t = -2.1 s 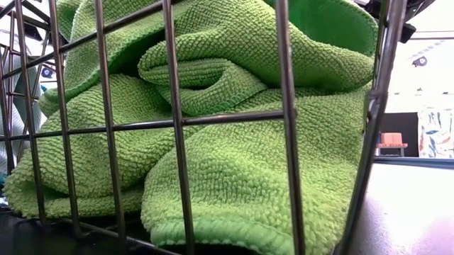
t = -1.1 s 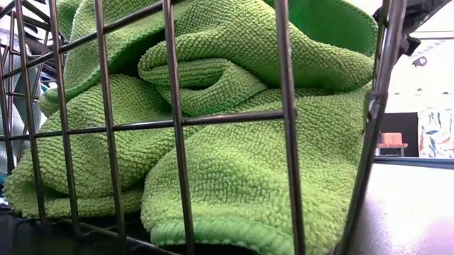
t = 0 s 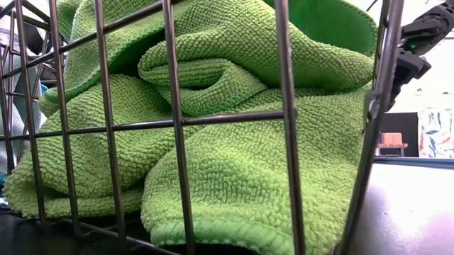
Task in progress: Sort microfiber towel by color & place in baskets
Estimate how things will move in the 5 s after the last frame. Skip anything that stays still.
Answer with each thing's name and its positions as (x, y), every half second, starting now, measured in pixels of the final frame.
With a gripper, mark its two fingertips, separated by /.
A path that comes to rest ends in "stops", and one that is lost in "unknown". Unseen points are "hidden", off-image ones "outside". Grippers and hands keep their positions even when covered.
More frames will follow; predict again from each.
right gripper: (351, 127)/(335, 113) (348, 135)/(333, 120) (346, 130)/(335, 119) (345, 126)/(336, 118) (344, 112)/(338, 106) (345, 83)/(342, 77) (351, 57)/(348, 50) (353, 45)/(349, 39) (358, 57)/(355, 52) (358, 81)/(355, 76) (358, 81)/(355, 76)

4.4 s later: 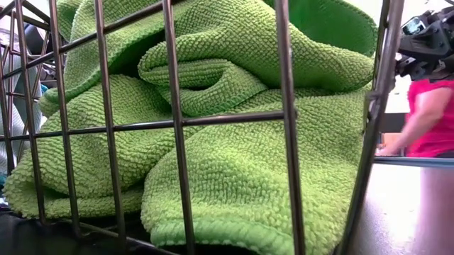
wire basket of green towels: (202, 113) (202, 113) (202, 113) (202, 113) (202, 113) (202, 113) (207, 116) (219, 121) (232, 126) (228, 127) (227, 127)

